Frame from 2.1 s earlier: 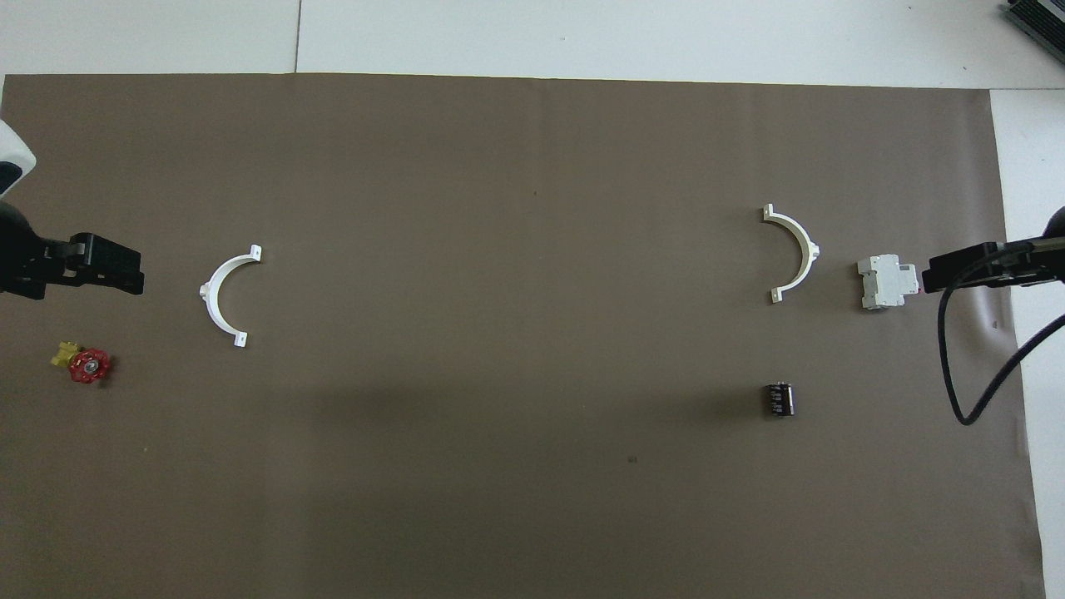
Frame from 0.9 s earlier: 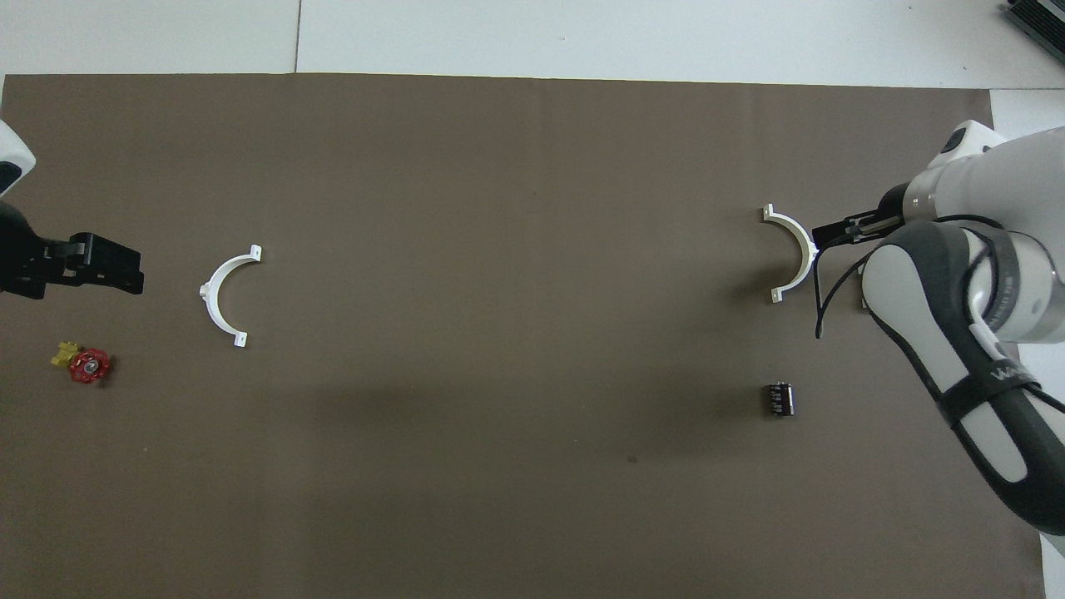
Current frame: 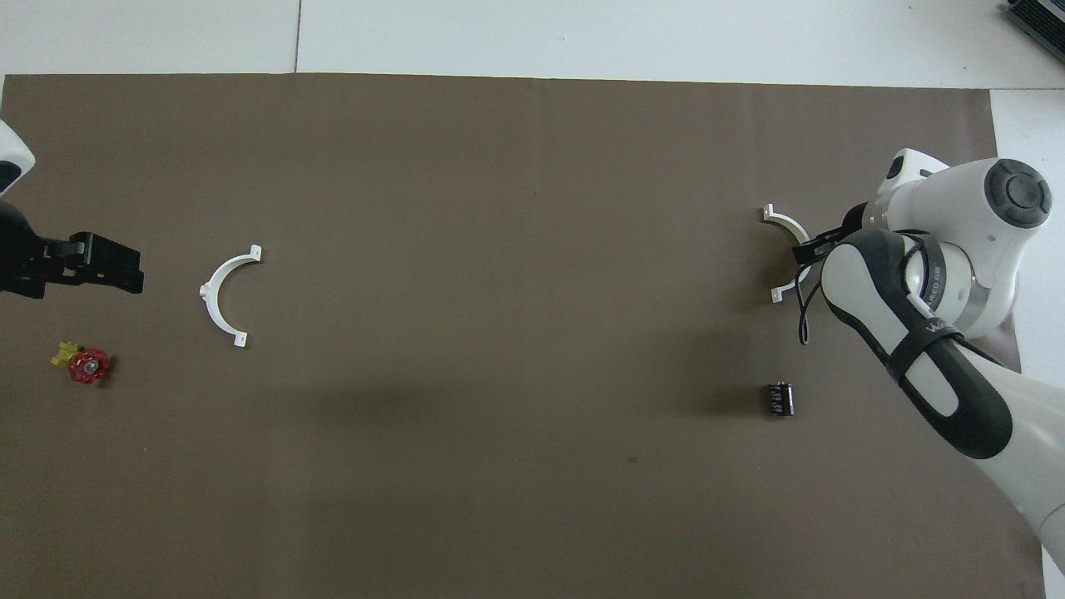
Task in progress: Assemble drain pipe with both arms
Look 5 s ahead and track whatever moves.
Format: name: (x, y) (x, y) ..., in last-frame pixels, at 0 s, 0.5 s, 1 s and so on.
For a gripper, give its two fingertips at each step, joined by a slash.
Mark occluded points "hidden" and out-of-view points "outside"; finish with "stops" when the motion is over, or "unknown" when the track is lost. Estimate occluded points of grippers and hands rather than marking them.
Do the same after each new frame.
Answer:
white half-ring pipe clamp: (792, 253) (795, 259) (776, 234) (677, 252) (549, 288) (524, 303) (525, 310) (517, 316) stops
robot's right gripper: (837, 235)/(798, 252) (828, 248)/(805, 258) (810, 237)/(798, 240) (690, 238)/(677, 235) (568, 299)/(554, 296) (548, 314)/(535, 311) (554, 315)/(541, 312) (543, 323)/(530, 322) (558, 319)/(504, 311) (678, 255)/(610, 241) (882, 236)/(805, 222)

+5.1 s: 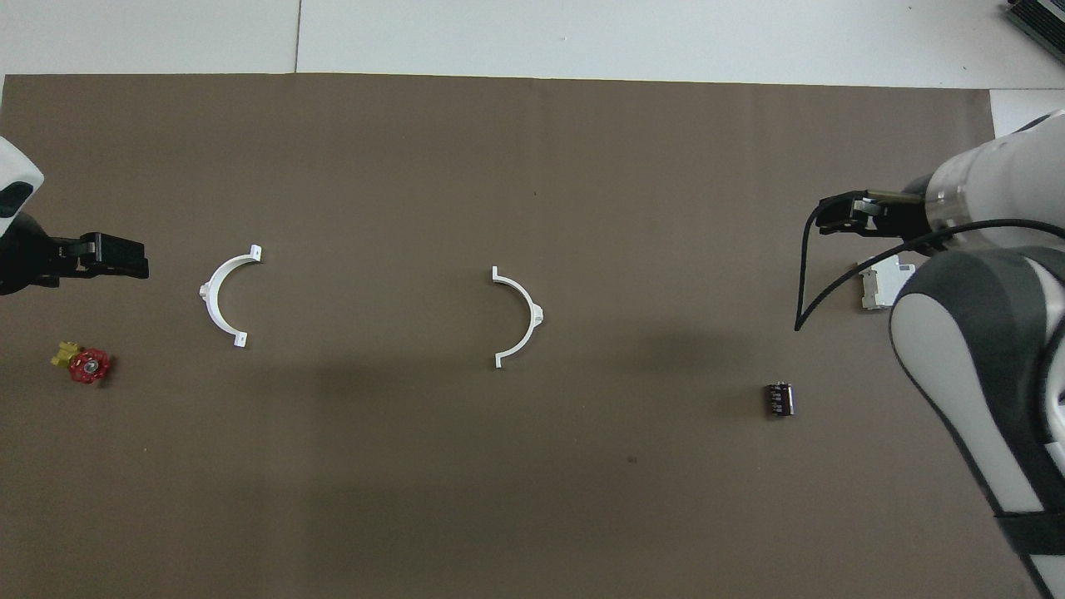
white half-ring pipe clamp: (228, 295) (228, 295) (228, 295) (228, 295) (228, 295) (228, 295) (228, 295) (235, 294) (245, 293) (291, 287) (341, 298)
robot's left gripper: (132, 265)/(46, 274) (181, 265)/(109, 274) (188, 284)/(128, 300) (206, 282)/(152, 306) (220, 289)/(170, 312) (222, 300)/(179, 320) (225, 303)/(184, 322) (221, 307)/(214, 310) (227, 304)/(223, 306) (276, 300)/(272, 302) (328, 312)/(324, 315)
robot's right gripper: (904, 239)/(826, 225) (1005, 270)/(918, 255) (1020, 279)/(929, 266) stops

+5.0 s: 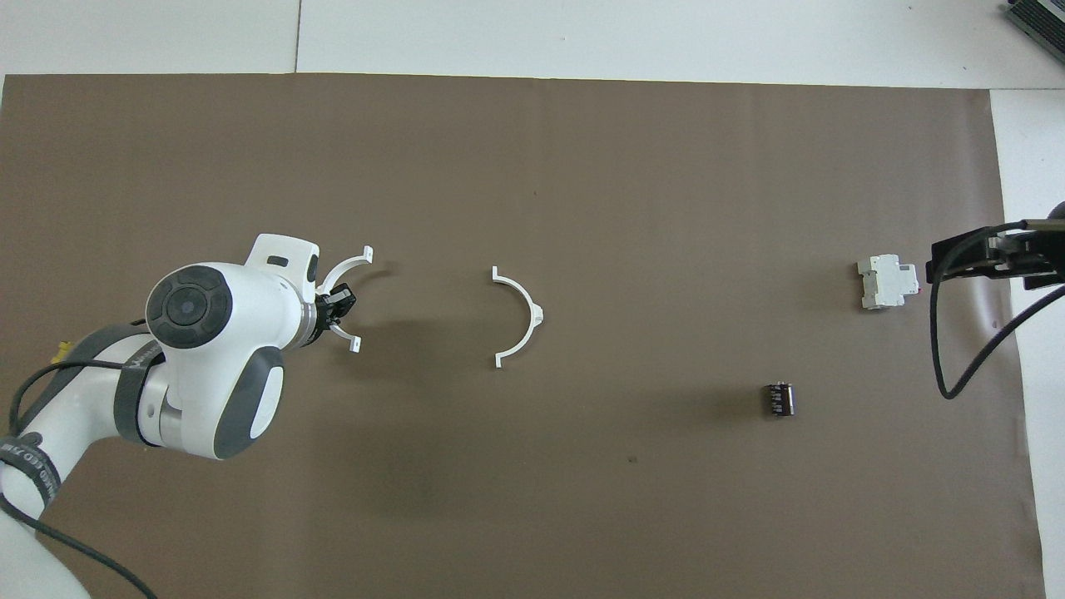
white half-ring pipe clamp: (341, 298) (384, 303) (424, 305) (455, 307) (448, 309) (444, 309) (444, 296) (440, 296) (441, 297) (451, 302) (461, 310)
robot's left gripper: (328, 312)/(324, 315) (375, 318)/(371, 320) (417, 320)/(414, 323) (449, 323)/(446, 326) (443, 326)/(440, 329) (441, 329)/(437, 332) (441, 314)/(437, 317) (436, 313)/(433, 316) (440, 315)/(437, 318) (446, 317)/(443, 320) (464, 328)/(461, 331)

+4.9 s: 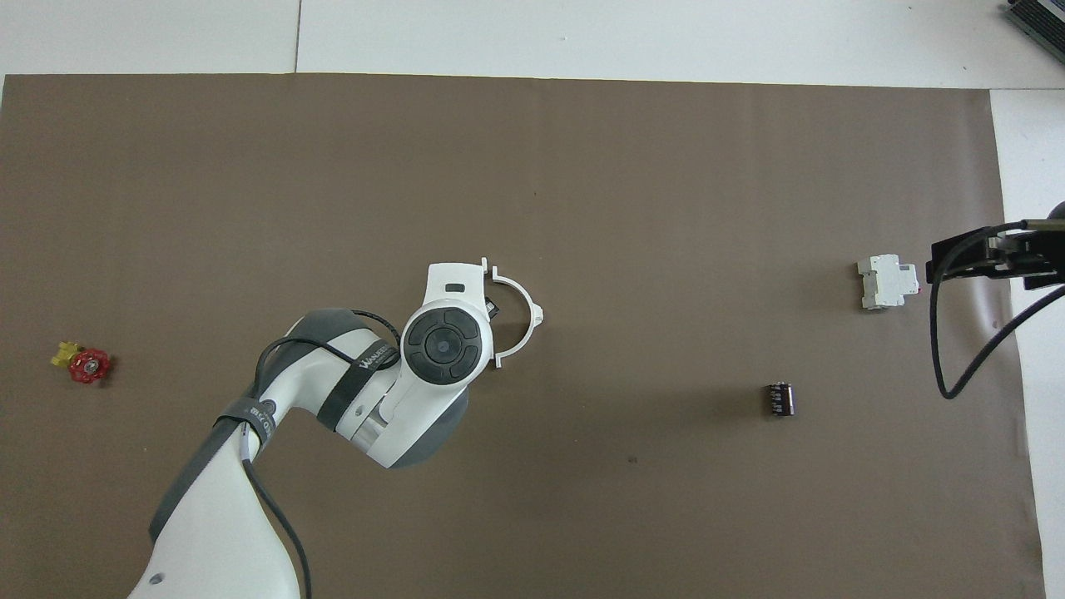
robot's left gripper: (461, 326)/(458, 329) (463, 329)/(460, 332) (462, 329)/(460, 332) (462, 329)/(459, 332) (462, 329)/(458, 332) (462, 329)/(458, 332) (462, 330)/(458, 332) (462, 330)/(458, 333) (462, 331)/(458, 334) (463, 331)/(457, 337) (476, 325)/(436, 359)

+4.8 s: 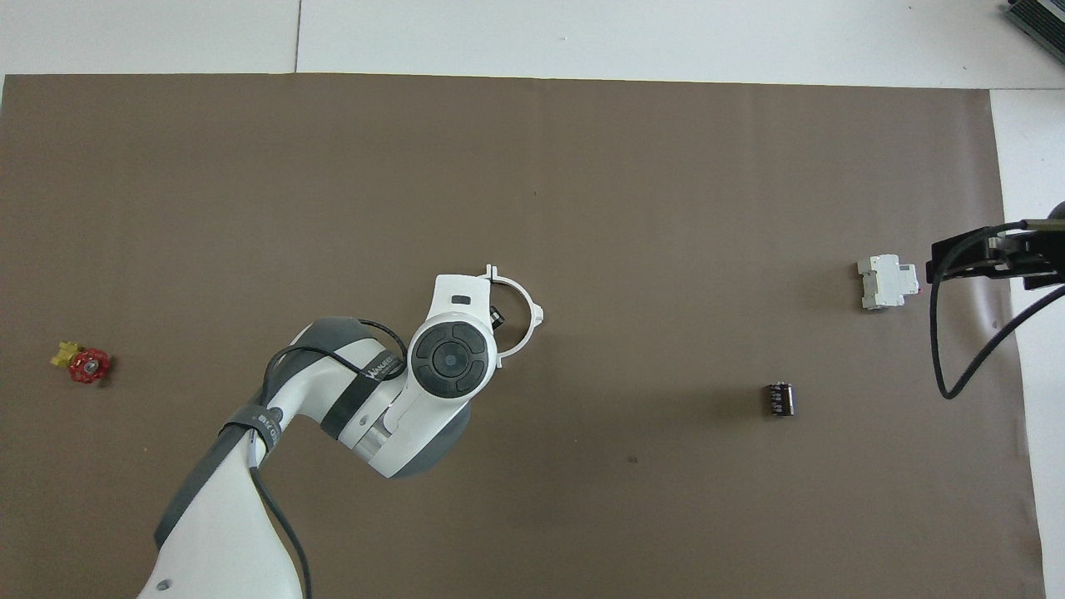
robot's left gripper: (472, 326)/(445, 349) (477, 325)/(433, 361) (474, 321)/(430, 358) (452, 305)/(402, 347) (348, 310)/(277, 339) (159, 317)/(68, 334) (80, 327)/outside (43, 339)/outside (84, 306)/outside (70, 308)/outside (70, 311)/outside

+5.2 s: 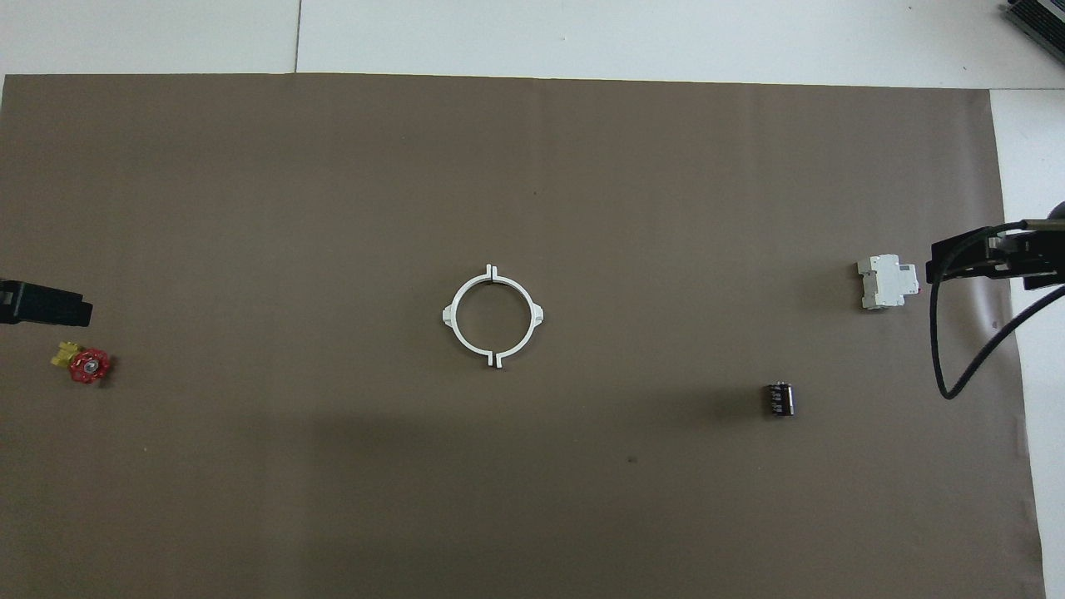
robot's left gripper: (73, 311)/outside (84, 318)/outside (96, 311)/(5, 303) (116, 306)/(28, 296) (128, 304)/(42, 294) (122, 292)/(35, 284) (127, 273)/(39, 268) (123, 253)/(33, 248) (139, 261)/(53, 256) stops

